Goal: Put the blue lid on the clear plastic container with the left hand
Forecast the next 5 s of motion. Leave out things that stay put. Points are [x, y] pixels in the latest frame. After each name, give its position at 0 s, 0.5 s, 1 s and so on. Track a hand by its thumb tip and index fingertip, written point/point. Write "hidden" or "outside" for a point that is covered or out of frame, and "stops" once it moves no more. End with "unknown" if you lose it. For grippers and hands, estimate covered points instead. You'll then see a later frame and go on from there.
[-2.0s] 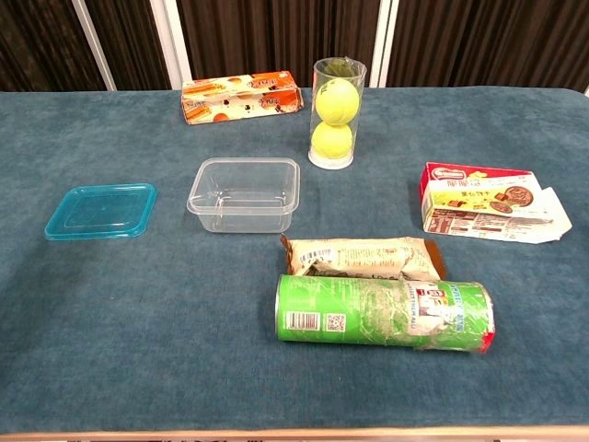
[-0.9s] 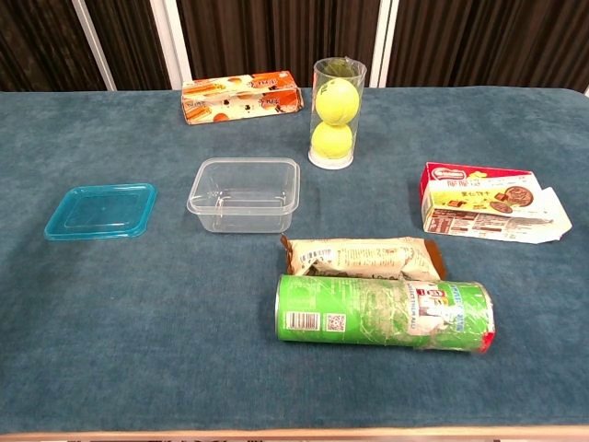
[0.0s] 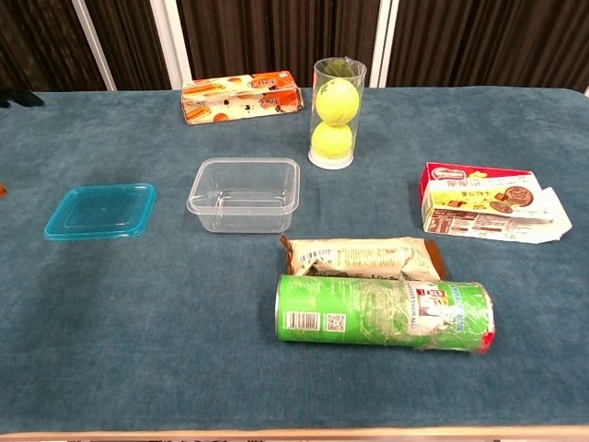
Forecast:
blue plastic lid: [102, 211] [102, 211] [102, 211] [102, 211] [102, 211] [102, 211] [102, 211] [96, 199] [104, 176] [157, 138] [230, 148]
five-fingered robot hand: [5, 192]/[42, 103] [47, 218]/[86, 136] [75, 230]/[114, 155] [81, 239]/[123, 163] [87, 239]/[128, 164] [88, 244]/[130, 172] [89, 244]/[132, 169] [84, 233]/[123, 157] [92, 210]/[130, 132] [142, 174]/[183, 89] [216, 183]/[258, 103]

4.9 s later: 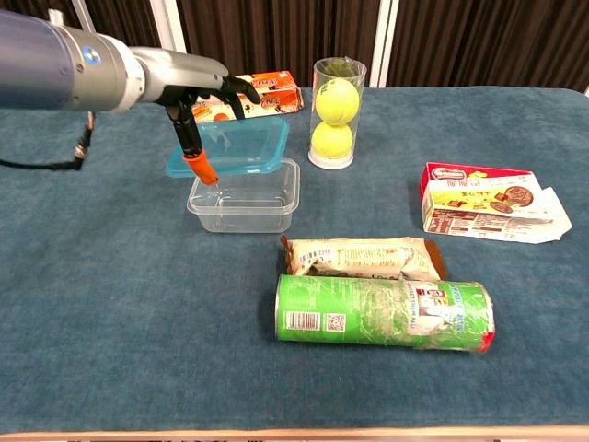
blue plastic lid: [229, 146] [234, 156] [235, 164] [237, 171] [243, 174] [242, 176] [238, 178] [237, 179] [235, 182] [238, 181] [242, 183]
five-fingered robot hand: [214, 181]/[258, 101] [220, 191]/[258, 110] [222, 200]/[259, 118] [224, 206]/[261, 125] [230, 209]/[267, 128] [230, 211]/[267, 129] [226, 213]/[262, 131] [224, 213]/[261, 131] [223, 216]/[260, 134] [227, 215]/[263, 134] [233, 217]/[266, 136]

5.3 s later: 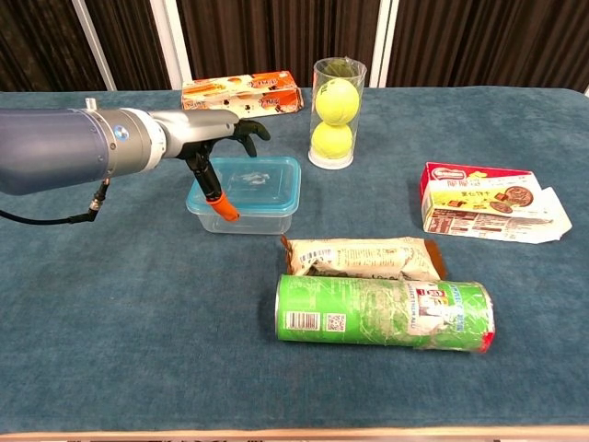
five-fingered robot hand: [236, 218]/[268, 138] [235, 220]/[269, 141] [230, 223]/[267, 142] [220, 222]/[264, 140] [222, 213]/[271, 129] [238, 175]/[278, 111] [258, 136]/[269, 120] [264, 138]/[263, 132] [266, 142]/[264, 137] [276, 157]/[274, 153] [286, 162]/[285, 156]

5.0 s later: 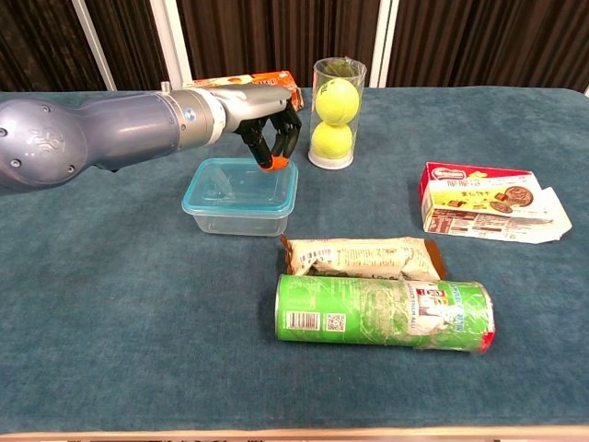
five-fingered robot hand: [287, 162]/[285, 157] [289, 158]/[287, 154] [292, 164]/[290, 159] [292, 169]/[291, 164] [292, 171]/[291, 167] [294, 163]/[293, 159] [295, 162]/[294, 157] [293, 188]/[292, 183] [282, 198]/[282, 194] [274, 202]/[273, 198] [271, 208]/[270, 203]

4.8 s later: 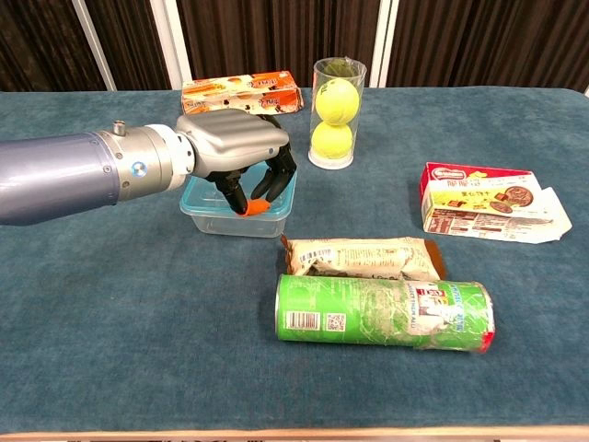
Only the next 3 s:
blue plastic lid: [239, 188] [239, 195] [239, 199] [239, 202] [237, 201] [231, 189] [228, 184]
five-fingered robot hand: [270, 204]/[269, 201] [273, 213]/[272, 207] [275, 216]/[274, 212] [275, 221]/[274, 216] [272, 216]/[270, 211] [261, 187]/[261, 182] [171, 154]/[197, 91]

